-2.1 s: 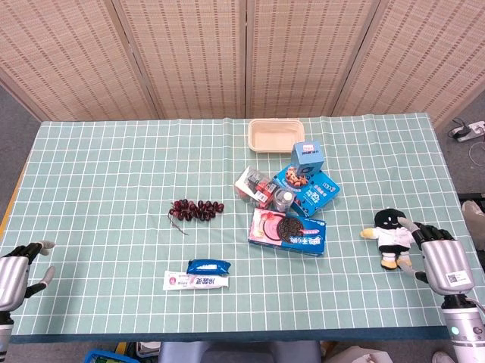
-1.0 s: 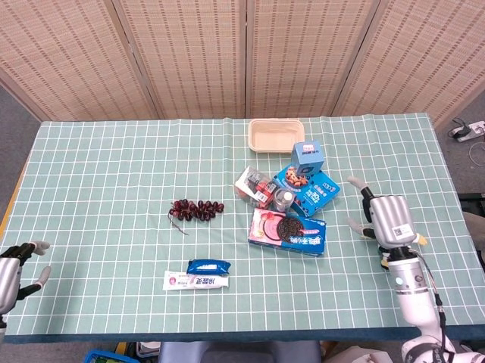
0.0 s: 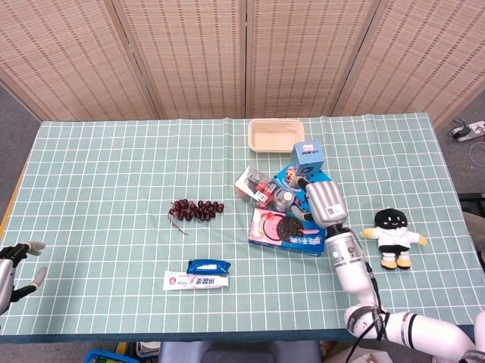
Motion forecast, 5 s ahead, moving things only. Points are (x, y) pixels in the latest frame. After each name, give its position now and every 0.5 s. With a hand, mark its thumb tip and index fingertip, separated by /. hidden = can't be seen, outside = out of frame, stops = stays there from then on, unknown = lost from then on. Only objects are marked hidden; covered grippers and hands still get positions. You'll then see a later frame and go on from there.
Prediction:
clear test tube with white cap: (284, 202) (284, 202) (285, 202) (289, 202) (286, 201) (281, 205) (277, 219) (282, 223) stops
left hand: (45, 268)/(45, 246) (45, 267)/(45, 246) (42, 267)/(42, 245) (41, 267)/(41, 245) (41, 266)/(41, 244) (41, 266)/(41, 244) (38, 266)/(38, 244) (36, 265)/(35, 244) stops
right hand: (292, 207)/(290, 185) (283, 206)/(281, 190) (282, 204)/(280, 196) (286, 203)/(288, 194) (281, 202)/(285, 195) (276, 209)/(280, 200) (274, 224)/(276, 211) (279, 229)/(280, 217) stops

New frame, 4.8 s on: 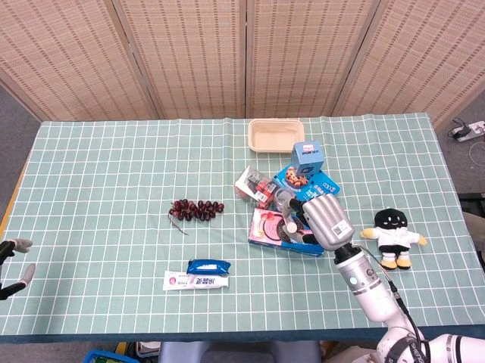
clear test tube with white cap: (288, 221) (277, 228) (287, 226) (276, 232) (282, 228) (287, 219) (291, 203) (295, 193) (293, 193) (290, 195) (289, 197)
left hand: (33, 265)/(33, 244) (34, 265)/(33, 244) (34, 265)/(33, 244) (33, 265)/(32, 243) (33, 264)/(32, 243) (32, 264)/(30, 243) (31, 264)/(29, 243) (29, 264)/(28, 243) (26, 264)/(25, 243) stops
right hand: (283, 227)/(285, 216) (274, 233)/(277, 222) (283, 231)/(285, 220) (273, 236)/(275, 224) (277, 233)/(279, 222) (281, 224)/(284, 213) (287, 208)/(290, 196) (292, 198)/(294, 187) (289, 196)/(292, 187) (284, 197)/(287, 188) (283, 198)/(285, 191)

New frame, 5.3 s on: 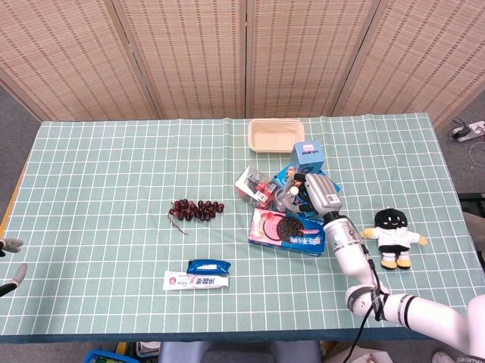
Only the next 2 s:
left hand: (24, 265)/(23, 243) (26, 265)/(25, 243) (33, 265)/(32, 243) (43, 265)/(43, 243) (52, 265)/(52, 243)
right hand: (283, 199)/(284, 192) (288, 208)/(286, 173) (327, 225)/(324, 174) (375, 244)/(375, 195) (408, 259)/(413, 217)

